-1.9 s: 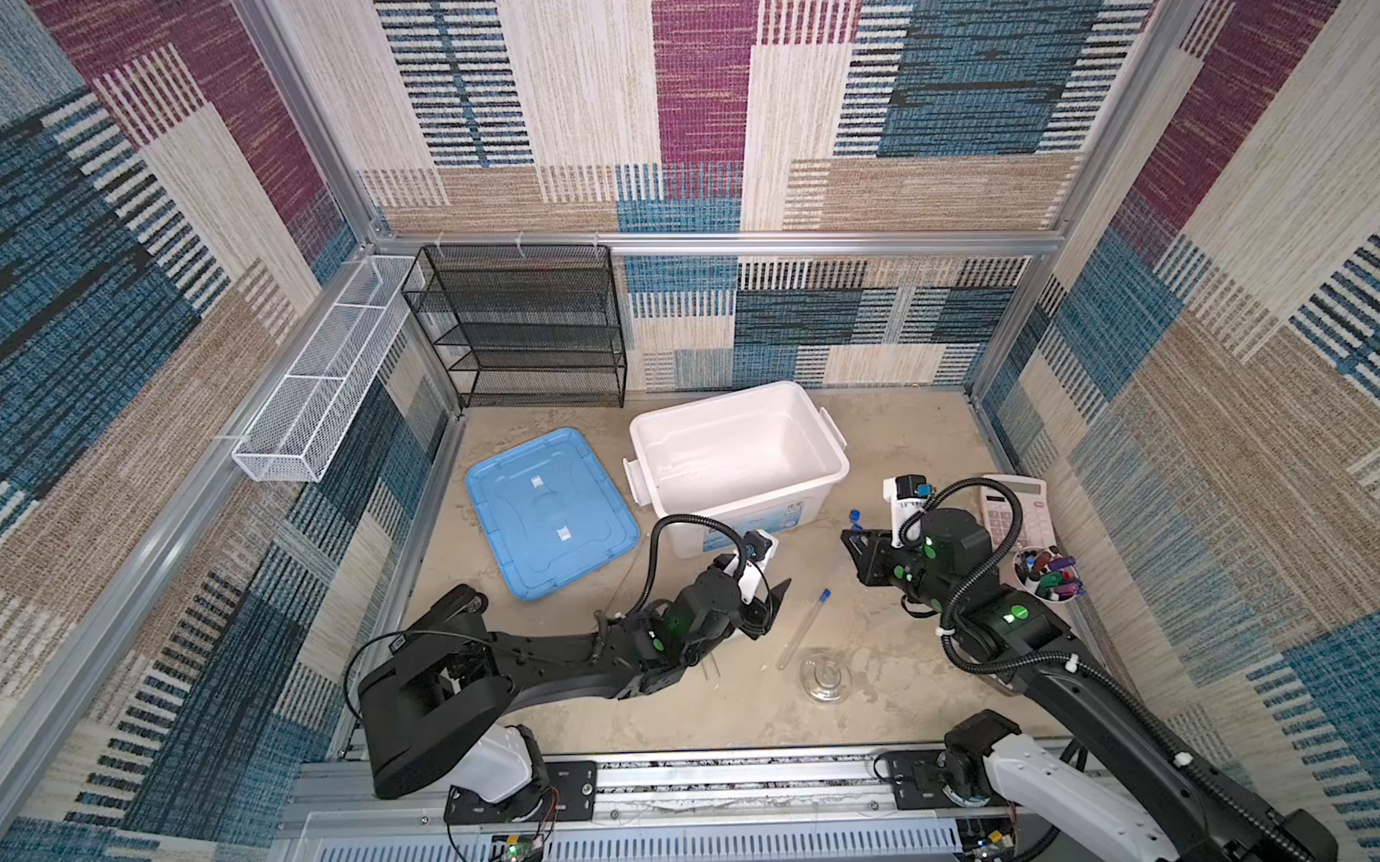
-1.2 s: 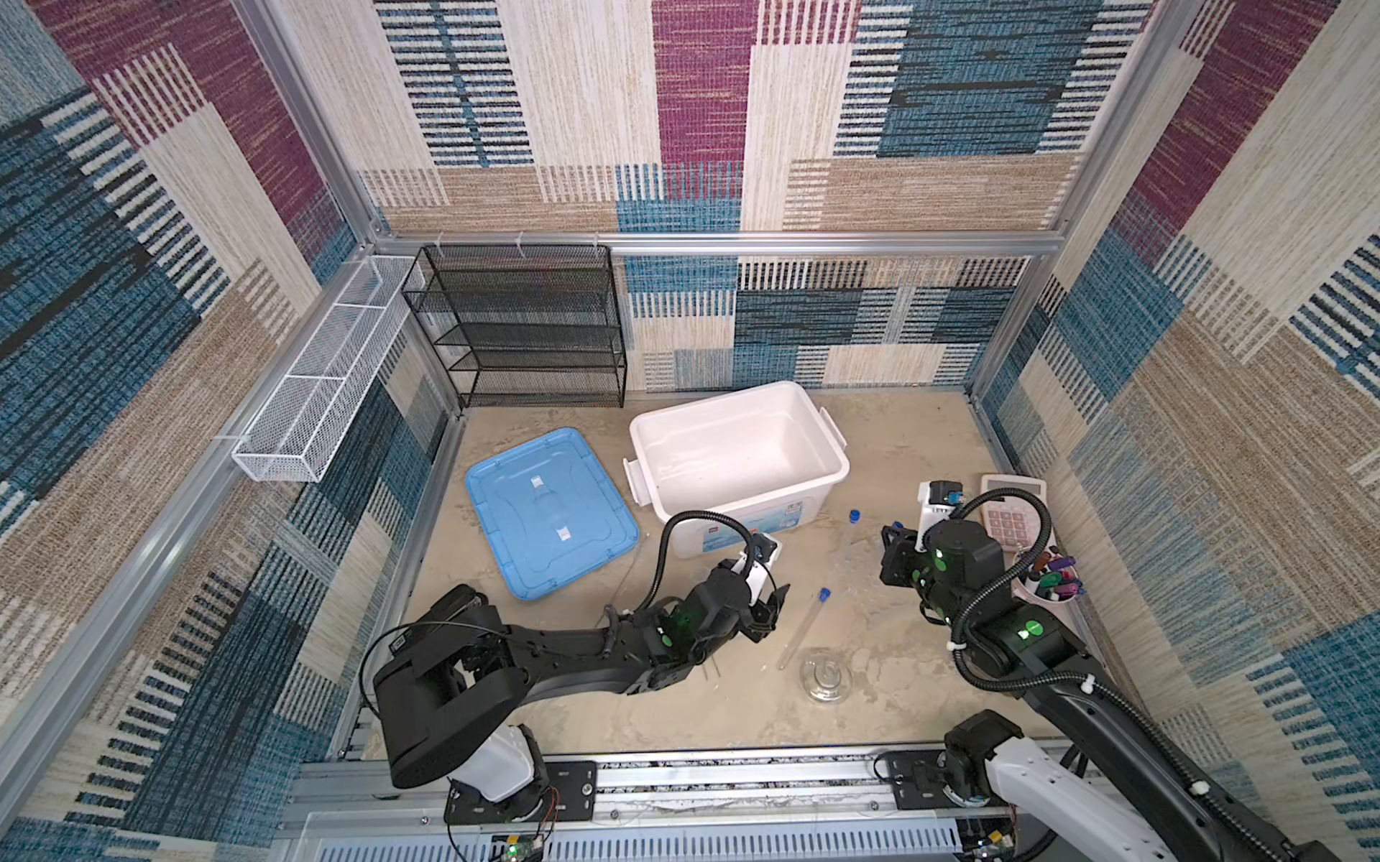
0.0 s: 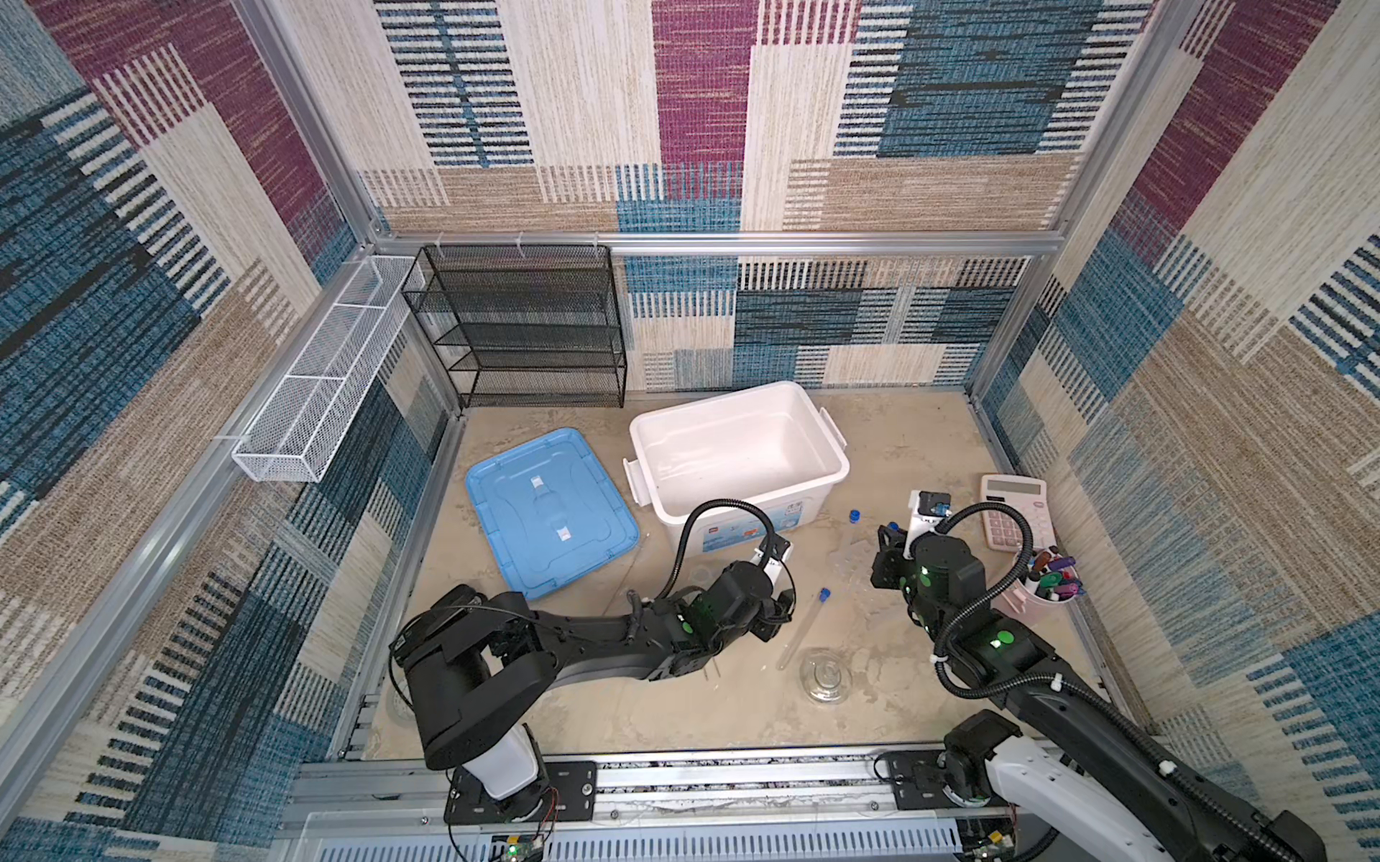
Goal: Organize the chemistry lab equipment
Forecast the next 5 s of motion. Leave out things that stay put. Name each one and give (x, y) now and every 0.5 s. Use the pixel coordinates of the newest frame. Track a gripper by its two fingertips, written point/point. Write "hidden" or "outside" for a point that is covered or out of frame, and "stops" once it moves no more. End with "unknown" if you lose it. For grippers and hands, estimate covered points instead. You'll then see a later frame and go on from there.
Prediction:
robot's left gripper: (763, 572)/(792, 592) (764, 574)/(793, 594) (764, 574)/(793, 595) (763, 575)/(792, 595) (764, 577)/(792, 596) (767, 581)/(795, 601) (779, 589)/(804, 607) (785, 606)/(807, 625) (787, 615)/(806, 633) stops
robot's right gripper: (880, 530)/(890, 531) (875, 532)/(885, 533) (867, 536)/(878, 536) (861, 535)/(872, 535) (859, 535)/(869, 535) (857, 534)/(870, 534) (848, 531)/(881, 531) (842, 528)/(894, 528) (847, 528)/(903, 529) stops

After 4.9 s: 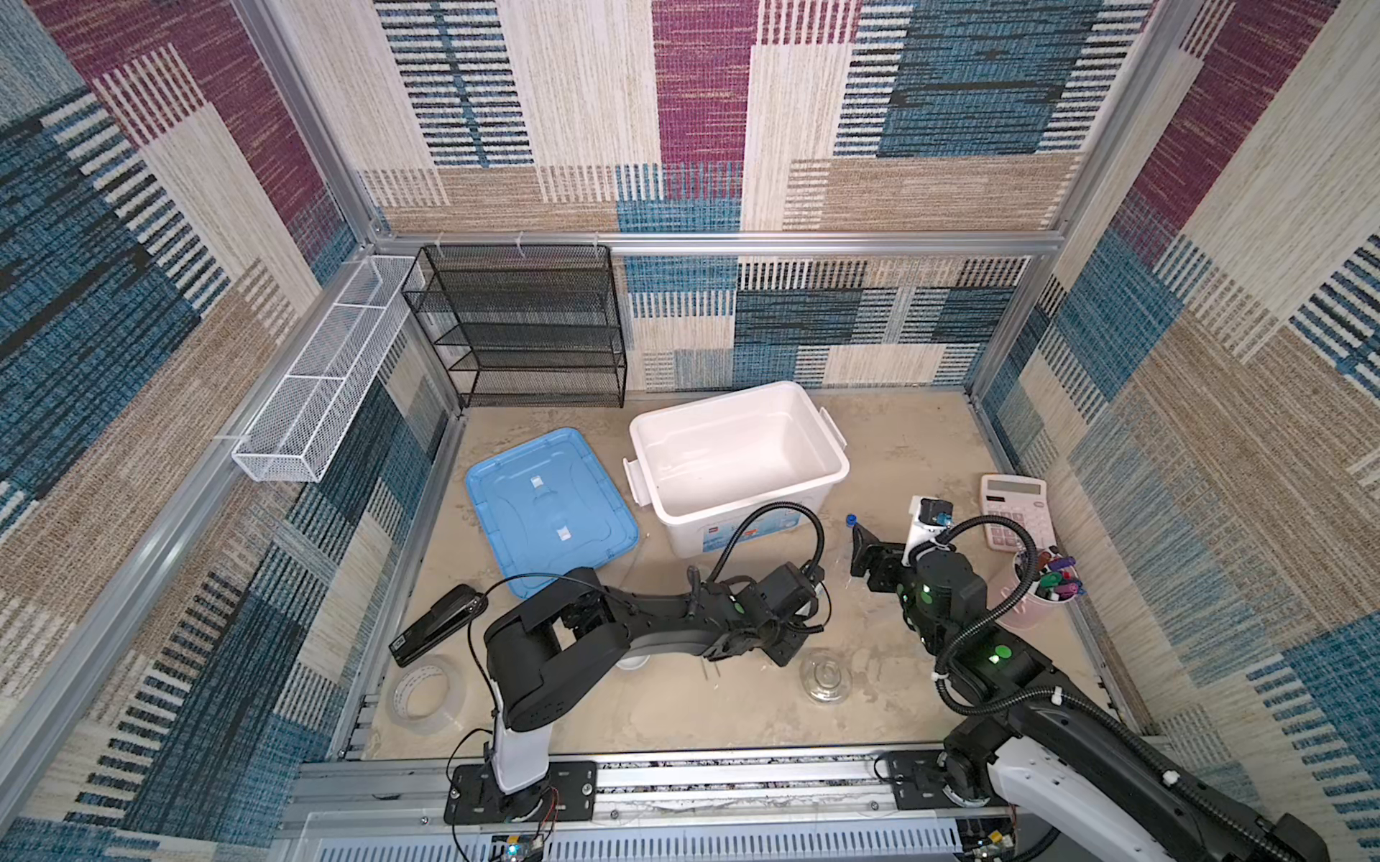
blue-capped test tube: (804, 627) (804, 627) (802, 621) (797, 610) (791, 587) (781, 562) (780, 557) (778, 554) (778, 554) (778, 554) (795, 561)
robot's left gripper: (785, 623)/(799, 636) (783, 622)/(793, 631) (783, 623)/(790, 629) (785, 618)/(791, 623) (781, 601)/(788, 607) (770, 578)/(777, 584) (770, 574)/(777, 579) (775, 573)/(782, 578) (773, 572)/(780, 578) (775, 573)/(782, 579) (756, 564)/(794, 591)
robot's right gripper: (856, 527)/(910, 531) (856, 528)/(909, 533) (858, 529)/(913, 535) (855, 529)/(906, 533) (828, 518)/(868, 514) (801, 526)/(830, 519) (787, 535)/(808, 530) (783, 535)/(797, 531) (785, 535)/(794, 533) stops

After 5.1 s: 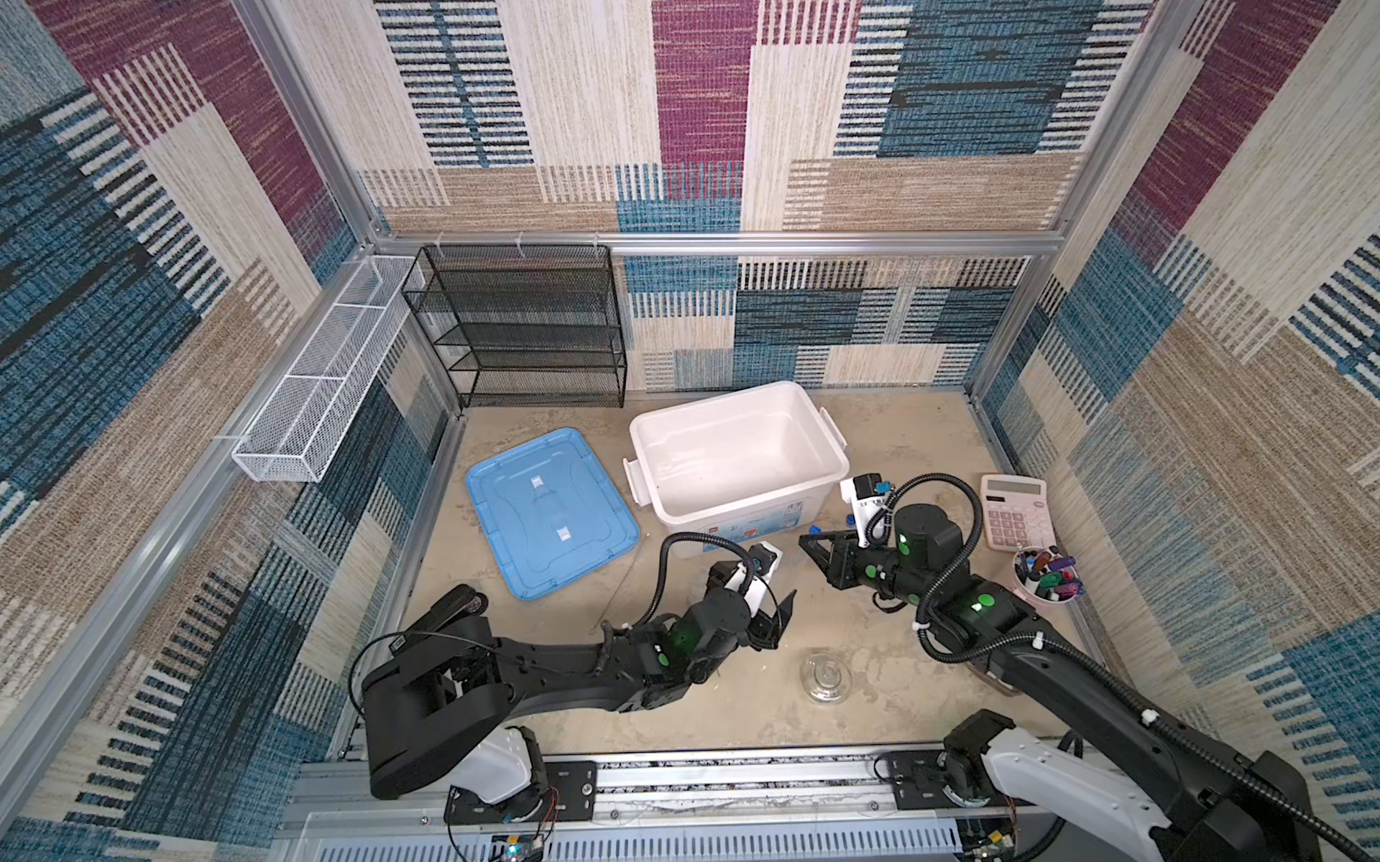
blue-capped test tube: (798, 562) (841, 578) (875, 590) hidden (893, 578) (890, 572) (883, 570) (876, 569) (868, 569) stops
robot's right gripper: (800, 541)/(807, 540) (836, 564)/(845, 564) (872, 562)/(882, 564) (893, 551)/(904, 554) (896, 548)/(907, 550) (890, 547)/(900, 549) (883, 547)/(894, 549) (876, 546)/(886, 547) (868, 548)/(878, 549) stops

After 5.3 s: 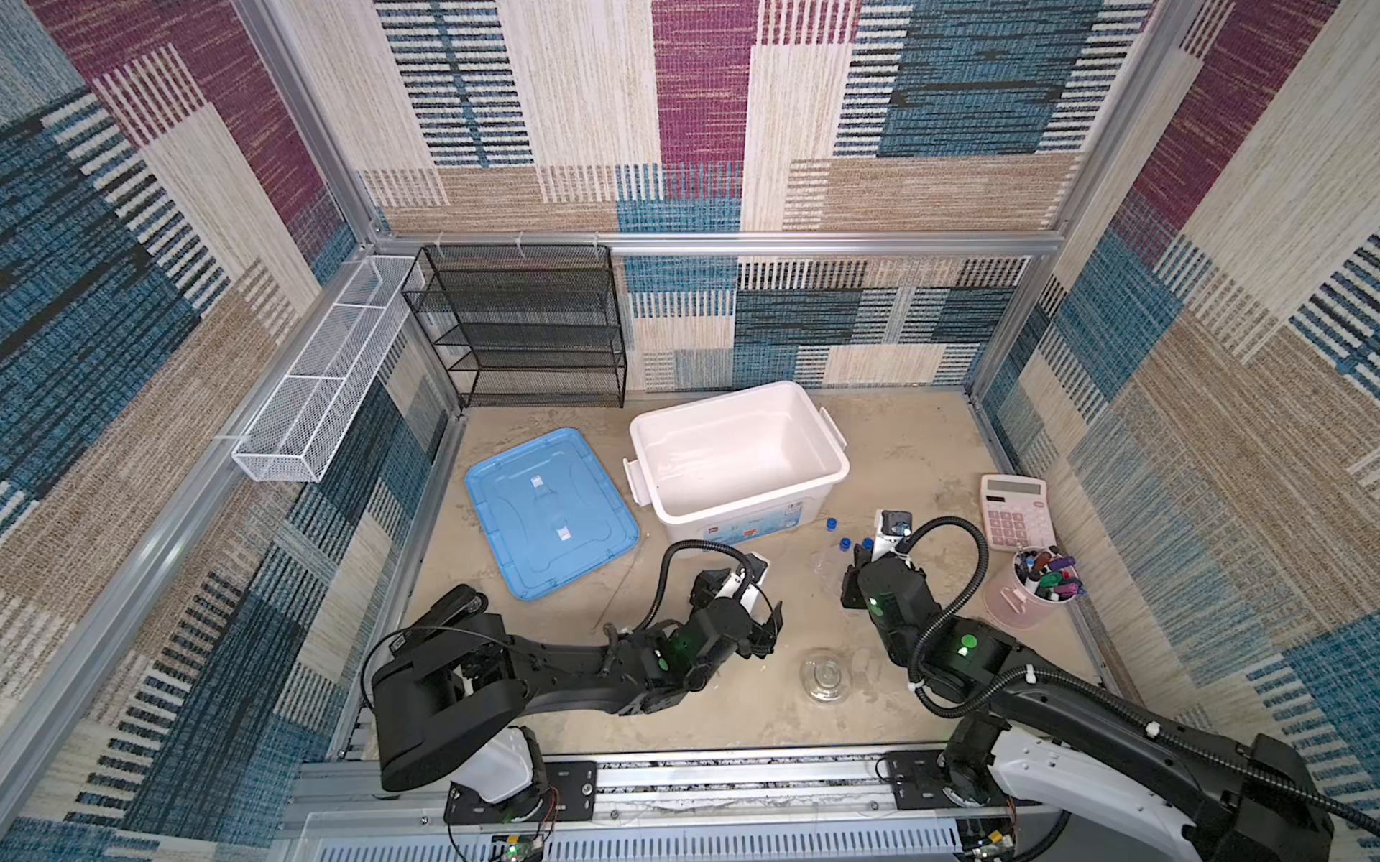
robot's left gripper: (731, 573)/(779, 604) (731, 572)/(779, 603) (730, 573)/(778, 604) (730, 573)/(778, 605) (730, 572)/(779, 603) (724, 571)/(774, 603) (719, 588)/(764, 623) (764, 612)/(794, 650) (811, 650)/(833, 693) (822, 648)/(839, 678) (824, 652)/(833, 668)
robot's right gripper: (856, 549)/(867, 550) (849, 556)/(859, 556) (842, 563)/(853, 564) (839, 571)/(856, 572) (823, 564)/(866, 566) (822, 545)/(871, 545) (808, 539)/(859, 531) (818, 531)/(869, 524) (822, 532)/(874, 525) stops

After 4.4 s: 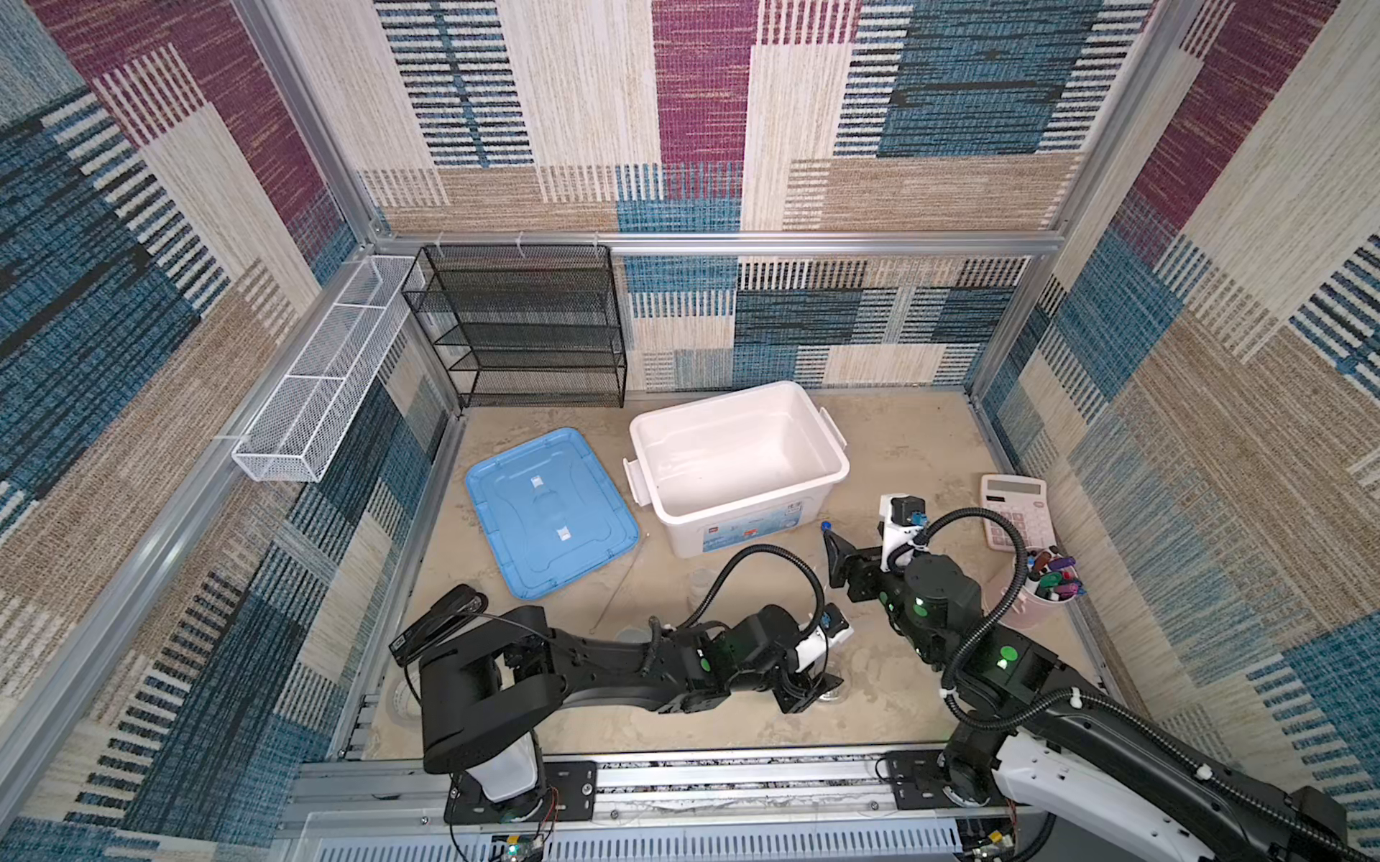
clear glass flask: (826, 675) (819, 672) (813, 670) (800, 663) (786, 632) (753, 569) (726, 500) (704, 465) (699, 463) (694, 463) (690, 470)
robot's left gripper: (821, 648)/(840, 682) (825, 652)/(836, 672) (817, 643)/(825, 656) (805, 630)/(813, 643) (797, 599)/(806, 611) (762, 539)/(773, 550) (728, 468)/(740, 476) (693, 435)/(704, 440) (696, 432)/(707, 436) (694, 438)/(706, 440) (688, 447)/(699, 449)
robot's right gripper: (826, 533)/(878, 526) (829, 533)/(881, 527) (831, 534)/(883, 529) (832, 534)/(884, 530) (835, 520)/(888, 516) (833, 480)/(887, 476) (809, 440)/(858, 432) (792, 437)/(838, 425) (786, 432)/(831, 419) (789, 436)/(834, 423) (795, 438)/(840, 426)

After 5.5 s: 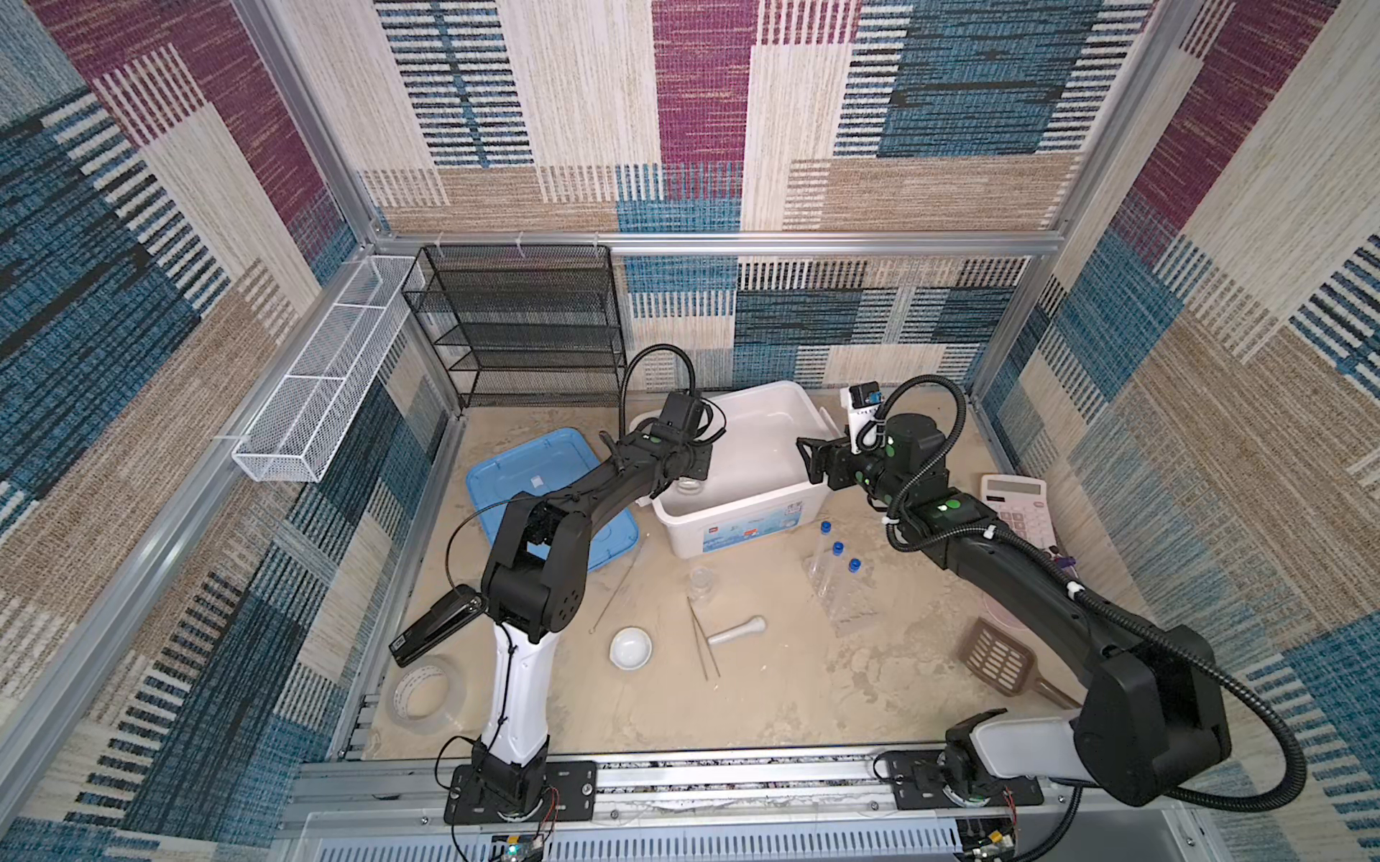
robot's left gripper: (687, 454)/(697, 456) (683, 455)/(702, 459) (681, 438)/(718, 444) (655, 419)/(709, 426) (605, 457)/(663, 459) (565, 494)/(623, 489) (556, 518)/(614, 511) (551, 524)/(609, 517) (551, 526)/(609, 519) (588, 526)/(634, 521) (652, 515)/(677, 514)
robot's right gripper: (799, 441)/(845, 429) (802, 441)/(849, 430) (797, 444)/(841, 428) (771, 467)/(810, 446) (737, 515)/(775, 496) (702, 577)/(740, 559) (686, 583)/(721, 568) (679, 572)/(710, 558) (685, 577)/(716, 563) (690, 579)/(722, 565) (696, 586)/(726, 573)

